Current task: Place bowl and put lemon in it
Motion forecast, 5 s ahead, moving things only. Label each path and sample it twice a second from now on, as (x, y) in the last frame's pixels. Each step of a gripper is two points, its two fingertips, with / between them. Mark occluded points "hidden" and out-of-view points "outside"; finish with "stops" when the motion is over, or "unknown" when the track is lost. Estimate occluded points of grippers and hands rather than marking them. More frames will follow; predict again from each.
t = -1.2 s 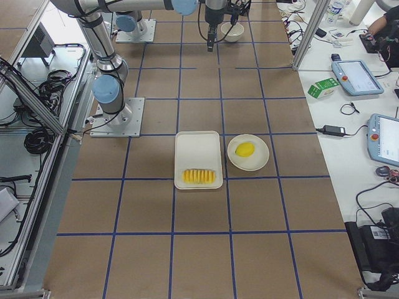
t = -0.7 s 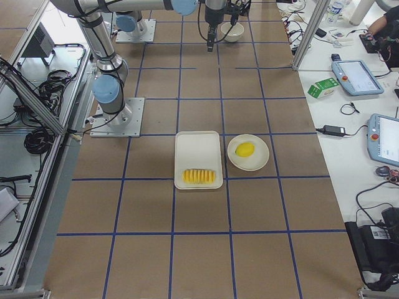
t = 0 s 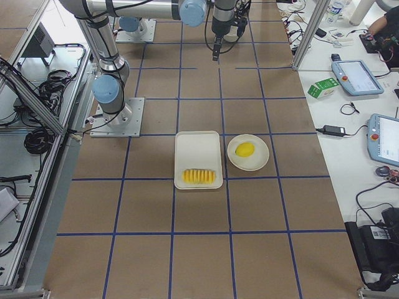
white bowl: (232, 32) hidden hidden hidden (231, 37) (227, 46) (223, 54) (221, 59) stops
yellow lemon: (245, 149) (245, 149) (245, 149) (245, 149) (245, 149) (245, 149) (245, 149) (243, 140) (238, 119) (233, 97) (231, 68)
right gripper: (215, 61)/(216, 57) (230, 93)/(231, 89) (240, 116)/(242, 111) (247, 133)/(250, 127) (251, 144)/(253, 138) (250, 149)/(253, 142) (250, 153)/(252, 146) (247, 146)/(250, 139) (242, 125)/(245, 118) (238, 104)/(240, 97) (233, 74)/(235, 68)
left gripper: outside (233, 28)/(234, 24) (233, 29)/(233, 25) (233, 29)/(233, 27) (231, 34)/(231, 31) (226, 42)/(226, 39) (222, 50)/(222, 47) (220, 48)/(220, 45) (221, 33)/(221, 30) (222, 18)/(223, 15) outside

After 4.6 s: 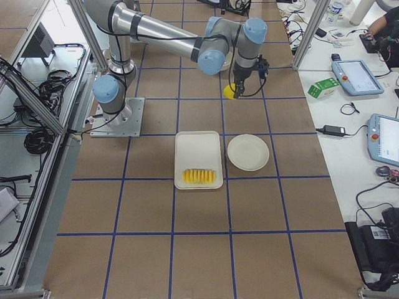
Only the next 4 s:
yellow lemon: (231, 92) (231, 60) (227, 56) (223, 55) (221, 56) (221, 59) stops
right gripper: (236, 98)/(239, 92) (232, 65)/(234, 59) (229, 61)/(230, 55) (225, 59)/(227, 54) (223, 60)/(224, 54) stops

